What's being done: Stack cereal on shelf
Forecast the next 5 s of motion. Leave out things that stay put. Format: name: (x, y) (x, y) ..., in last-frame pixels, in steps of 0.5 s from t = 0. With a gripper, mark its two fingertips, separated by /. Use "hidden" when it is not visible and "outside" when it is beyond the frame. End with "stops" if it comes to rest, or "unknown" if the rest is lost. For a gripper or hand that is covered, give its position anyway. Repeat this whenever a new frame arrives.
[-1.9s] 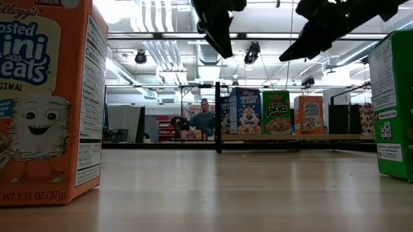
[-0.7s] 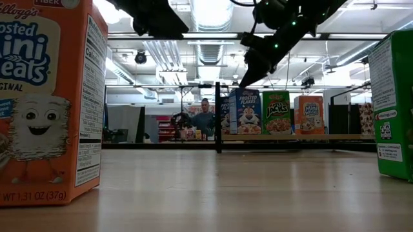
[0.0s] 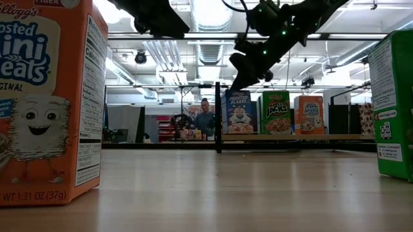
robot's left gripper: (184, 36)/(188, 30) (184, 35)/(188, 30) (187, 44)/(191, 40) (188, 46)/(192, 42) (186, 50)/(190, 48) (186, 50)/(190, 48) (185, 52)/(188, 51) (184, 52)/(188, 51) (184, 52)/(188, 51) (184, 56)/(186, 56) (192, 50)/(193, 51)
robot's right gripper: (232, 93)/(232, 93) (229, 92)/(229, 92) (229, 88)/(229, 88) (237, 63)/(237, 63) (239, 69)/(239, 69) (247, 98)/(247, 98) (237, 110)/(237, 110) (232, 117)/(232, 117) (233, 117)/(233, 117) (234, 88)/(234, 88) (243, 60)/(243, 61)

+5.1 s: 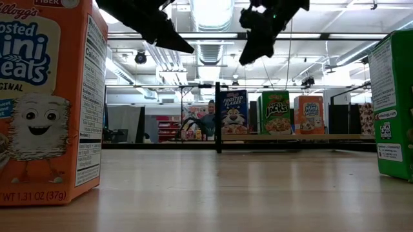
robot's right gripper: (241, 63)/(242, 65) (238, 85)/(239, 87) (237, 94)/(239, 94) (236, 100)/(237, 100) (235, 98)/(234, 97) (235, 98)/(233, 96) (235, 98)/(233, 96) (235, 98)/(234, 97) (234, 97)/(234, 96) (236, 86)/(236, 87) (237, 62)/(237, 65)

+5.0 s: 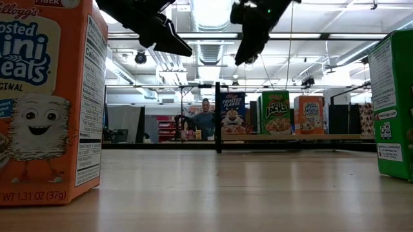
green Apple Jacks box: (408, 106) (408, 106) (408, 106) (408, 106) (407, 106) (407, 106) (406, 105) (405, 105) (385, 76) (319, 58) (280, 76)
robot's left gripper: (191, 51)/(191, 54) (191, 50)/(192, 52) (195, 37)/(195, 35) (198, 22)/(198, 14) outside outside outside outside outside outside (194, 8)/outside
robot's right gripper: (237, 62)/(237, 65) (268, 45)/(266, 55) (338, 20)/(328, 36) outside/(393, 21) outside outside outside outside outside (318, 16)/(307, 28) (282, 58)/(279, 60)

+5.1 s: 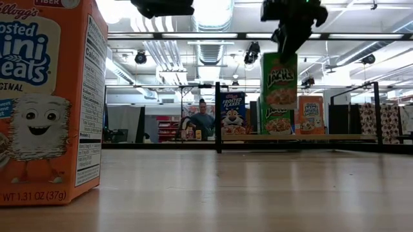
green Apple Jacks box: (279, 81) (282, 101) (278, 109) stops
robot's right gripper: (283, 63)/(279, 65) (284, 84)/(281, 85) (280, 93)/(277, 93) (280, 95)/(277, 95) (279, 95)/(277, 95) (280, 95)/(277, 95) (281, 95)/(278, 96) (282, 96)/(279, 96) (282, 94)/(279, 94) (280, 80)/(278, 81) (266, 71)/(266, 72)

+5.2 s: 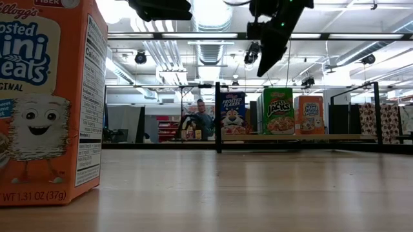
robot's right gripper: (259, 76)/(259, 76) (261, 96)/(261, 96) (263, 87)/(263, 87) (297, 77)/(297, 77) (298, 91)/(298, 91) (293, 91)/(293, 91) (292, 90)/(292, 90) (294, 71)/(294, 71) (314, 32)/(314, 32) outside outside

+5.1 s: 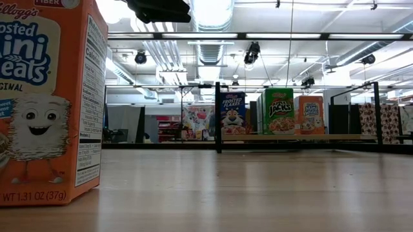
orange Mini-Wheats box: hidden hidden hidden hidden (409, 62) (331, 40) (314, 56) (319, 83) (321, 101) (319, 106) (318, 111)
robot's right gripper: outside outside outside outside outside (330, 4)/(326, 17) (322, 52)/(321, 54) (320, 75)/(316, 75) (319, 89)/(316, 89) (318, 95)/(315, 94) (317, 98)/(315, 96)

